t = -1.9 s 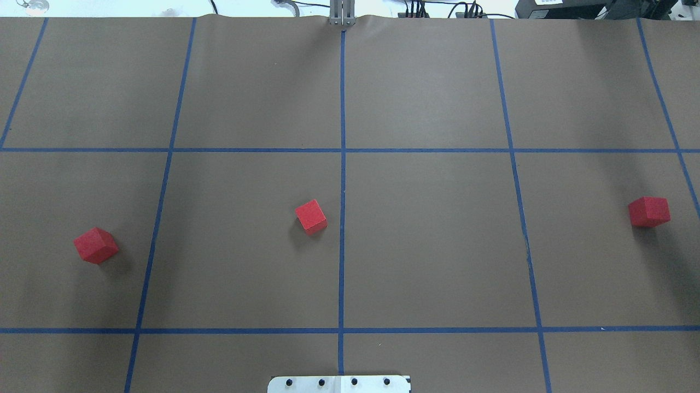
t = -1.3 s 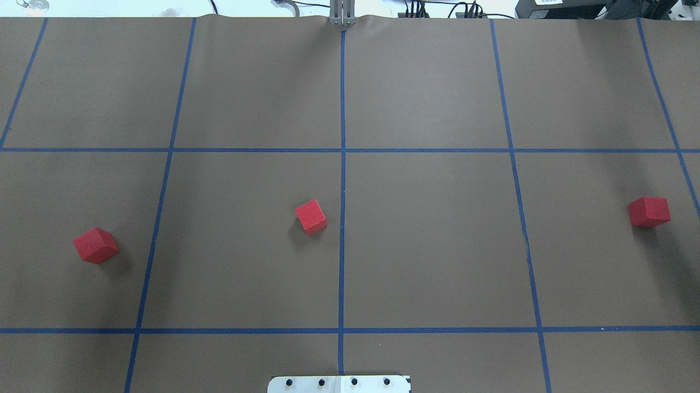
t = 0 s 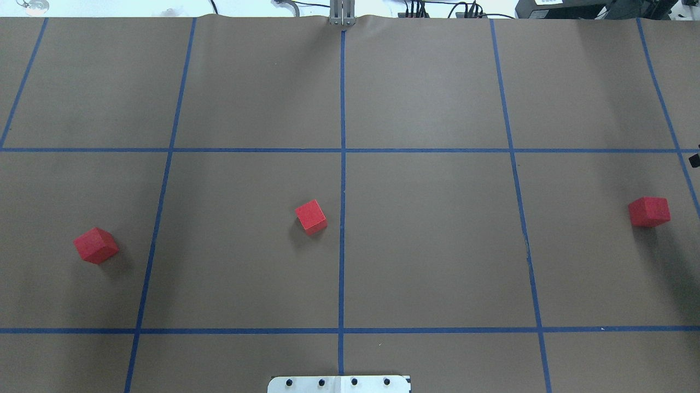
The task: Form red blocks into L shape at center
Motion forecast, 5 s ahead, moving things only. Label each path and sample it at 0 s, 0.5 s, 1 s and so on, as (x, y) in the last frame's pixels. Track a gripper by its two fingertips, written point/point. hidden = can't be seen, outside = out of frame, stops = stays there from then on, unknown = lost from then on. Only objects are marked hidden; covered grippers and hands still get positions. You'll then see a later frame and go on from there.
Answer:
red block: (649, 212) (649, 212) (649, 212) (649, 212) (649, 212) (651, 212) (596, 193) (481, 202) (387, 212) (352, 230) (345, 243)
robot's right gripper: (694, 163)/outside (679, 169)/outside (660, 185)/(699, 185) (637, 202)/(677, 201) (637, 208)/(676, 207) (642, 211)/(665, 210) (597, 190)/(621, 190) (463, 200)/(487, 201) (373, 209)/(398, 212) (337, 230)/(362, 232) (330, 246)/(354, 250)

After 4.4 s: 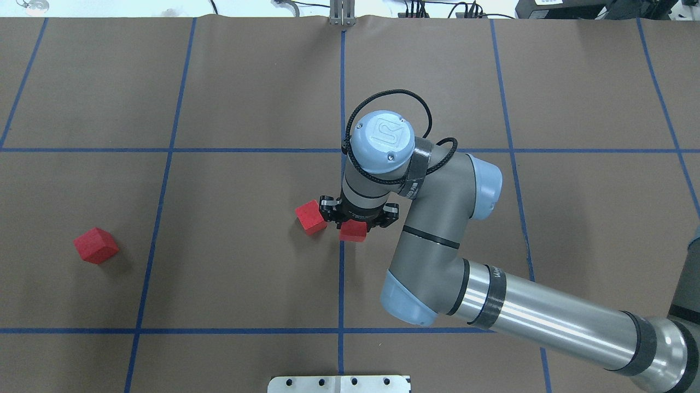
red block: (353, 228) (346, 241) (340, 252) stops
robot's left gripper: outside outside outside outside outside outside (43, 174)/(86, 155) (205, 204)/(246, 180) (275, 234)/(314, 212) (294, 230)/(331, 210) (296, 231)/(331, 213)
robot's right gripper: (342, 226)/(366, 228) (331, 244)/(355, 247) (331, 252)/(355, 255) (329, 252)/(357, 255) (316, 245)/(358, 247) (333, 212)/(377, 216) (426, 171)/(469, 176) (515, 158)/(558, 159) (559, 161)/(602, 160) (566, 163)/(608, 162) (565, 163)/(608, 162)

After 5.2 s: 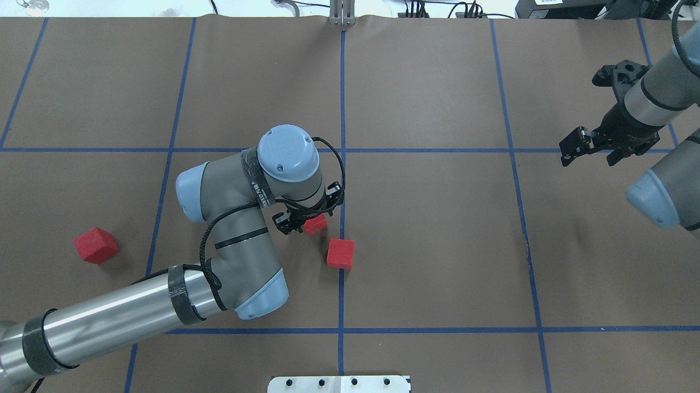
red block: (313, 217) (318, 209) (331, 205) (342, 208) (343, 215) (343, 220) (343, 222) (343, 223) (343, 225) stops
robot's left gripper: (300, 230)/(331, 213) (307, 215)/(329, 207) (320, 211)/(343, 210) (333, 209)/(356, 212) (333, 217)/(356, 221) (334, 222)/(357, 225) (334, 224)/(357, 227) (333, 224)/(356, 227) (333, 226)/(356, 229) stops

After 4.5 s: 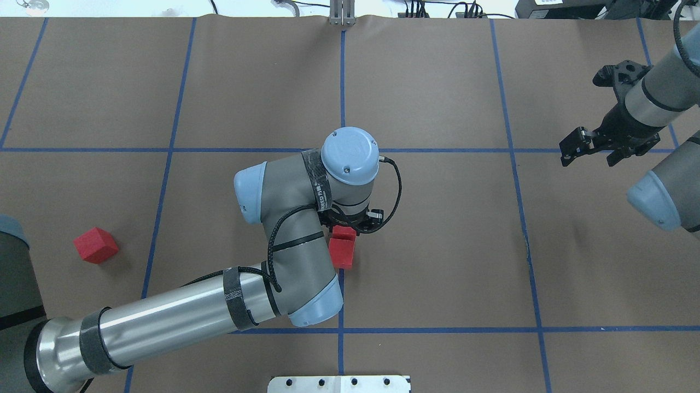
robot's left gripper: (334, 230)/(357, 233) (335, 230)/(358, 234) (335, 231)/(358, 234) (335, 231)/(359, 233) (333, 232)/(357, 234) (331, 233)/(355, 234) (332, 234)/(355, 236) (332, 236)/(355, 237) (330, 236)/(357, 238) (325, 233)/(366, 236) (282, 227)/(328, 231)

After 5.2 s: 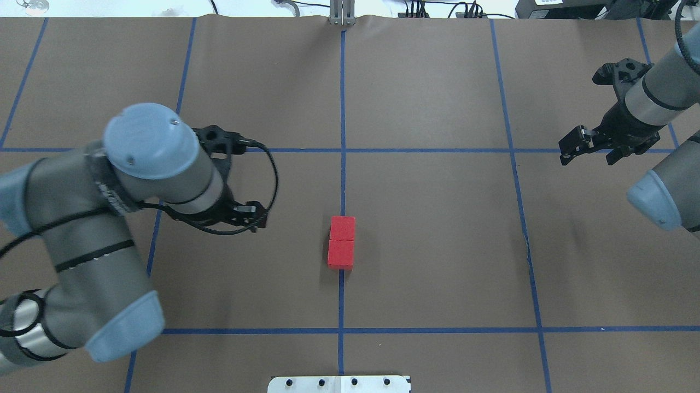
red block: hidden (96, 246) (96, 246) (96, 246) (96, 246) (96, 246) (96, 246) (100, 246) (125, 239) (234, 202) (281, 208)
robot's left gripper: (217, 224)/(265, 229) (64, 211)/(114, 209) (56, 213)/(98, 189) (70, 225)/(109, 199) (73, 238)/(112, 212) (67, 252)/(106, 227) (71, 258)/(110, 234) (85, 256)/(111, 240) (134, 242)/(155, 224) (231, 213)/(244, 192) (278, 221)/(283, 199)

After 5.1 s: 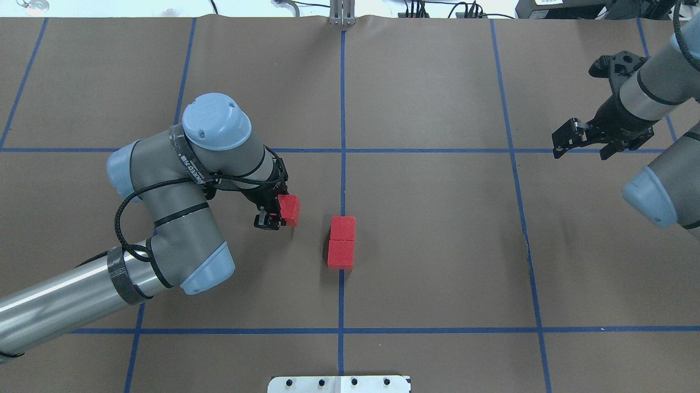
red block: (287, 210) (300, 219) (312, 224) (316, 223) (317, 225) (318, 227) stops
robot's left gripper: (282, 224)/(286, 201) (299, 238)/(302, 215) (314, 238)/(315, 216) (315, 237)/(316, 214) (316, 240)/(317, 217) (317, 242)/(318, 219) (318, 243)/(319, 220) (318, 244)/(319, 222) (318, 245)/(320, 222) (318, 246)/(319, 222) (317, 252)/(320, 214)

